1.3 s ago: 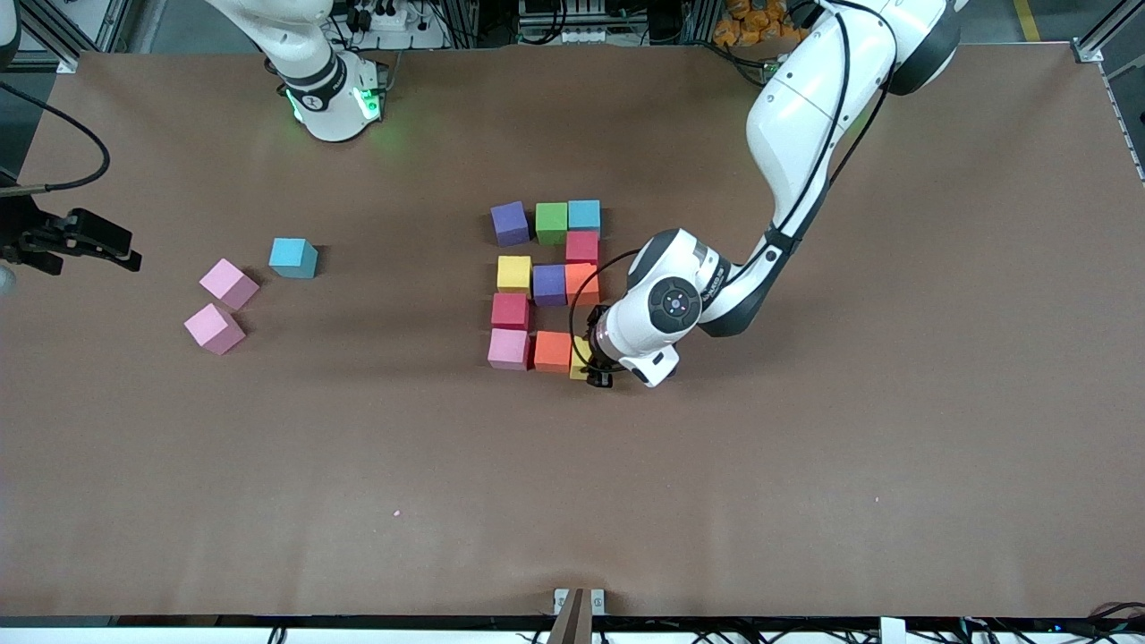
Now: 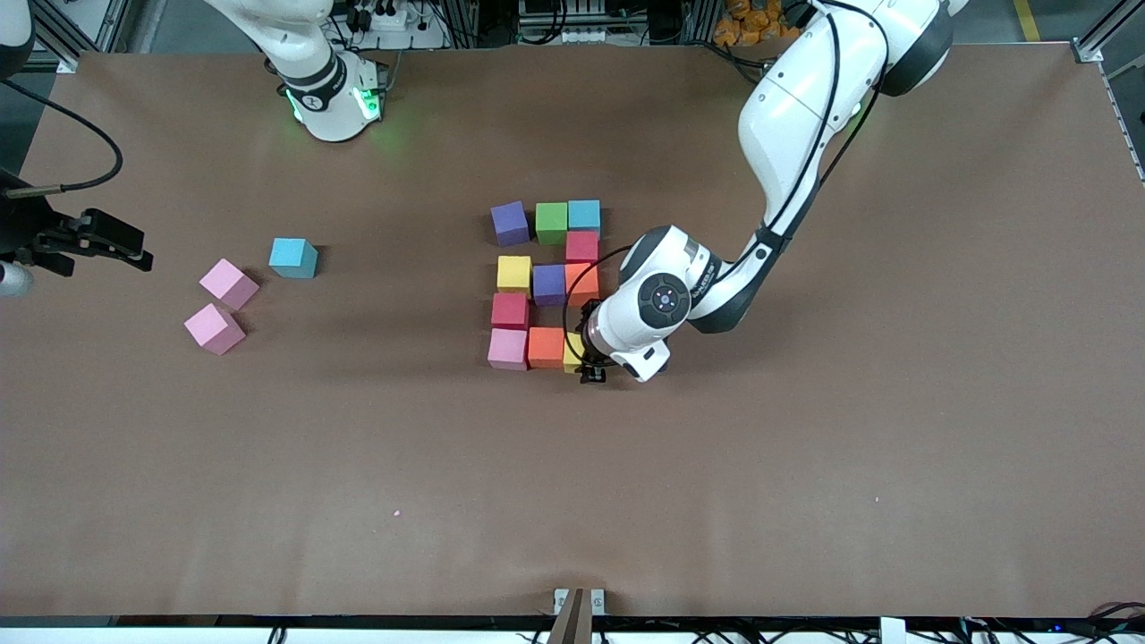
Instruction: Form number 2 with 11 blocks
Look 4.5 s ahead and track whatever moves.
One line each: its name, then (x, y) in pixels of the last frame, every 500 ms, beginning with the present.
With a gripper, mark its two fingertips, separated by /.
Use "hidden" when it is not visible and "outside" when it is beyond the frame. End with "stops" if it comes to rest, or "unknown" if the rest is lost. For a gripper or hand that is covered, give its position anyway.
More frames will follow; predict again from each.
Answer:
robot's left gripper: (579, 369)/(578, 333) (578, 373)/(577, 327) (597, 373)/(597, 323) (659, 403)/(659, 350) (739, 408)/(745, 351) (776, 366)/(790, 311) (817, 310)/(849, 263) (886, 287)/(939, 258) (940, 236)/(1014, 224) (945, 217)/(1026, 215)

